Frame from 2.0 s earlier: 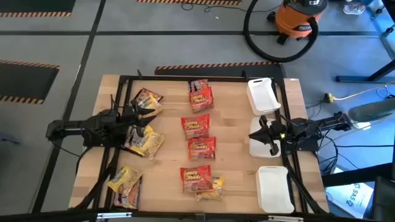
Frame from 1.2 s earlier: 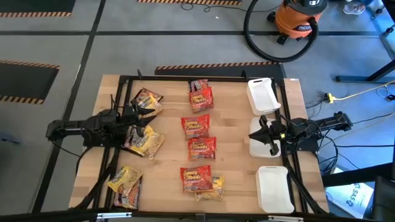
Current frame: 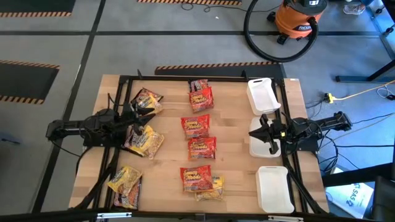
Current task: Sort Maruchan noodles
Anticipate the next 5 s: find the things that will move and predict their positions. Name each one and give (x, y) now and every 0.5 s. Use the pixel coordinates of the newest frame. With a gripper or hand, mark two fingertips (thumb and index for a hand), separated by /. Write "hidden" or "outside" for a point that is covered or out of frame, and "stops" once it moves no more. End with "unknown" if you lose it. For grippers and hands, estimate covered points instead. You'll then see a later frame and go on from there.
robot's left gripper: (154, 109)/(155, 114) (154, 108)/(154, 113) (159, 109)/(160, 114) (158, 105)/(160, 110) (158, 103)/(160, 108) (160, 104)/(162, 109) (159, 94)/(161, 100) stops
robot's right gripper: (249, 135)/(249, 134) (247, 126)/(247, 126) (241, 115)/(241, 115) (232, 103)/(232, 103) (212, 112)/(215, 104) (204, 111)/(208, 101) (195, 112)/(199, 102) (194, 118)/(197, 110) (194, 125)/(196, 118) (195, 128)/(196, 123) (195, 126)/(195, 124)

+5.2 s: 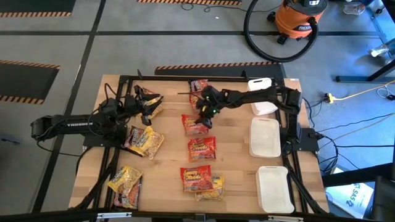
red Saucy Noods noodle packet: (196, 124) (204, 114) (231, 96) (231, 99) (224, 106) (218, 111) (215, 111) (214, 110) (213, 110) (213, 109) (218, 105)
robot's left gripper: (160, 95)/(162, 101) (160, 95)/(162, 101) (161, 95)/(163, 101) (176, 101)/(176, 107) (195, 105)/(195, 112) (208, 109)/(208, 118) (214, 110)/(214, 117) (214, 109)/(214, 114) (213, 108)/(213, 113) (213, 109)/(214, 113) (208, 107)/(209, 113)
robot's right gripper: (195, 123)/(195, 121) (206, 114)/(206, 111) (233, 96)/(234, 93) (233, 97)/(233, 94) (223, 111)/(223, 108) (220, 111)/(220, 108) (216, 112)/(216, 109) (221, 111)/(222, 101) (216, 114)/(217, 101) (213, 114)/(214, 107) (218, 110)/(218, 107)

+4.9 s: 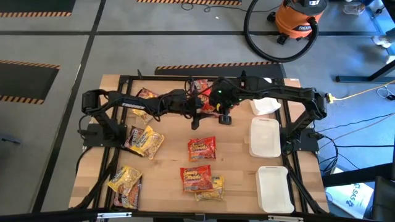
red Saucy Noods noodle packet: (213, 109) (241, 88) (239, 76) (238, 78) (242, 78) (251, 75) (268, 77) (263, 82) (259, 86) (257, 87) (255, 89)
white plastic container: (263, 96) (263, 96) (263, 96) (263, 96) (264, 96) (265, 96) (264, 96) (261, 96) (259, 96) (256, 97) (253, 99)
robot's left gripper: (212, 108)/(212, 114) (194, 111)/(194, 117) stops
robot's right gripper: (215, 112)/(215, 109) (240, 91)/(241, 88) (236, 77)/(237, 74) (234, 79)/(235, 77) (240, 79)/(241, 77) (248, 74)/(249, 71) (265, 80)/(267, 77) (262, 86)/(263, 84) (255, 87)/(256, 85) (258, 99)/(259, 97) (250, 94)/(251, 92)

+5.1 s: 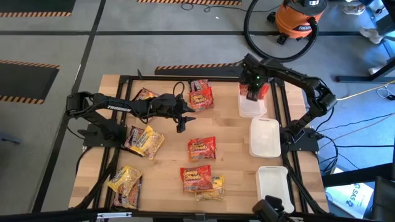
white plastic container: (252, 99) (249, 98) (249, 96) (249, 95) (248, 94) stops
human hand: outside (277, 217)/(279, 207) (277, 216)/(280, 206) (277, 213)/(280, 203) (276, 209)/(279, 198) (276, 205)/(278, 194) outside outside outside outside outside
robot's left gripper: (195, 112)/(196, 118) (195, 112)/(196, 118) (195, 112)/(196, 118) (195, 112)/(196, 118) (195, 112)/(196, 118) (196, 113)/(196, 119) (196, 113)/(196, 119) (195, 113)/(196, 119) (196, 114)/(196, 121) (192, 102)/(194, 108) (189, 98)/(192, 103)
robot's right gripper: (250, 91)/(251, 89) (244, 86)/(244, 84) (248, 85)/(249, 83) (245, 87)/(245, 85) (243, 85)/(245, 80) (240, 83)/(242, 76) (241, 82)/(244, 74) (245, 84)/(248, 77) (239, 93)/(242, 86) (215, 95)/(218, 88) (213, 99)/(220, 91)

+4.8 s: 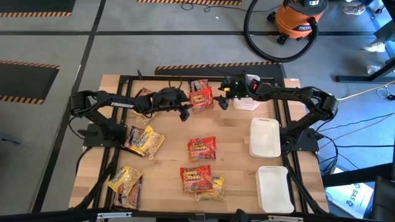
red Saucy Noods noodle packet: (201, 99) (201, 99) (201, 99) (199, 101) (200, 103) (200, 104) (202, 105) (203, 107) (200, 111) (198, 114) (197, 114)
robot's left gripper: (191, 100)/(193, 105) (189, 102)/(192, 107) (190, 104)/(193, 109) (192, 104)/(195, 109) (195, 107)/(197, 112) (194, 107)/(196, 112) (191, 105)/(193, 111) (191, 109)/(192, 115) (191, 110)/(192, 118) (193, 111)/(193, 122) (193, 111)/(194, 118)
robot's right gripper: (213, 98)/(218, 90) (211, 101)/(217, 94) (206, 101)/(212, 95) (203, 107)/(205, 100) (202, 107)/(203, 103) (203, 104)/(204, 104) (209, 100)/(209, 100) (207, 109)/(207, 109) (207, 113)/(207, 112) (202, 114)/(202, 114) (199, 116)/(199, 115)

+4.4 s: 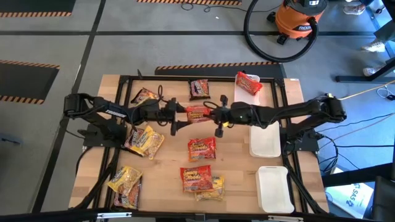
robot's right gripper: (203, 114)/(203, 114) (199, 115)/(199, 115) (200, 119)/(201, 113) (204, 117)/(206, 100) (193, 121)/(195, 107) (194, 126)/(195, 113) (196, 119)/(197, 106) (193, 126)/(194, 113) (195, 121)/(196, 108) (194, 126)/(195, 112) (193, 126)/(193, 114)

